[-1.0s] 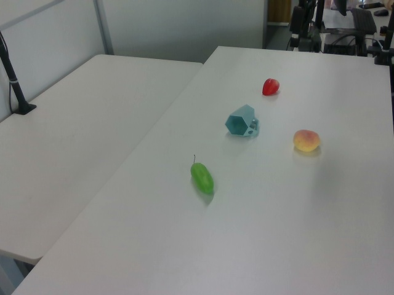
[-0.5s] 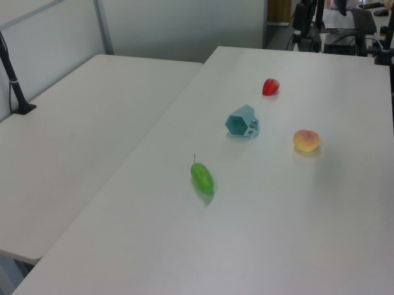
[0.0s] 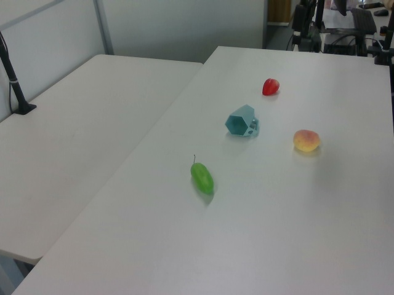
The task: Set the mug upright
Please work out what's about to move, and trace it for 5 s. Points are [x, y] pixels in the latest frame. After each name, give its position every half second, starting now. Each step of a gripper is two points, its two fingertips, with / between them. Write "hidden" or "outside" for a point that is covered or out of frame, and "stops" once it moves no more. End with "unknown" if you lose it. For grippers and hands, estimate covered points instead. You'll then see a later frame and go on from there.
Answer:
gripper: [303, 34]/[295, 44] [303, 34]/[295, 44] [302, 37]/[294, 46] [301, 37]/[293, 46] [286, 41]/[279, 53] [263, 58]/[255, 77] [245, 88]/[234, 109] [240, 102]/[229, 123] [243, 102]/[234, 124] [245, 107]/[240, 120] [243, 106]/[241, 111]

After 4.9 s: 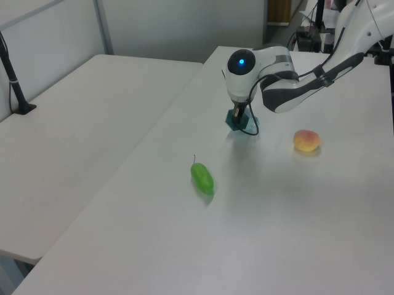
teal hexagonal mug: [241, 118] [241, 108] [244, 85] [252, 83] [255, 82] [256, 90] [254, 101] [251, 110] [253, 112] stops
gripper: [243, 107]/[241, 113] [244, 104]/[243, 106] [246, 84]/[245, 85] [253, 85]/[252, 85] [254, 83]/[254, 84] [256, 90]/[256, 91] [254, 102]/[254, 103] [248, 110]/[248, 111] [246, 100]/[246, 108] [258, 60]/[255, 69] [313, 16]/[302, 20]

